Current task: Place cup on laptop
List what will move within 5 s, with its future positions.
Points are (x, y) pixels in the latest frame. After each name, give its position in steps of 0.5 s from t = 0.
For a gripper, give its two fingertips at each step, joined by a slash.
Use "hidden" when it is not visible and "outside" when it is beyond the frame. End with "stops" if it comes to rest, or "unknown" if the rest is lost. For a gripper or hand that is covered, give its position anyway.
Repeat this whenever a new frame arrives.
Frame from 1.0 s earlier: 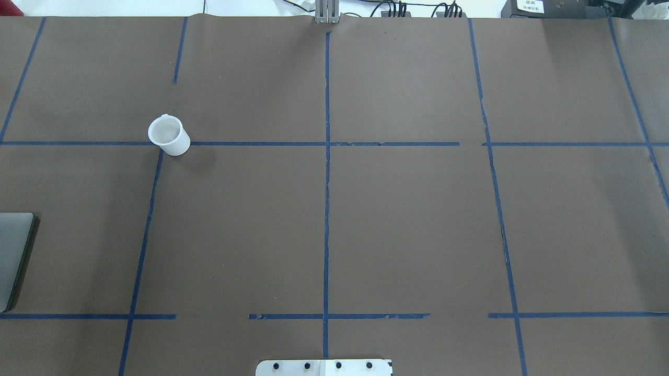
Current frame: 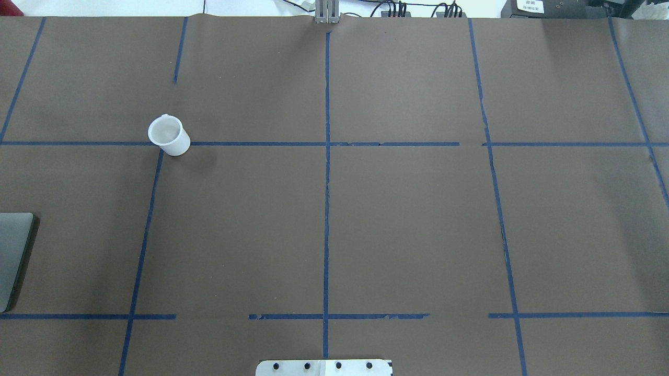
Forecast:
robot's left gripper: outside outside (71, 82)/(109, 79) (136, 101)/(171, 95) (154, 126)/(187, 120) (172, 130)/(177, 129) (155, 109)/(161, 108) (76, 100)/(83, 100) outside outside outside

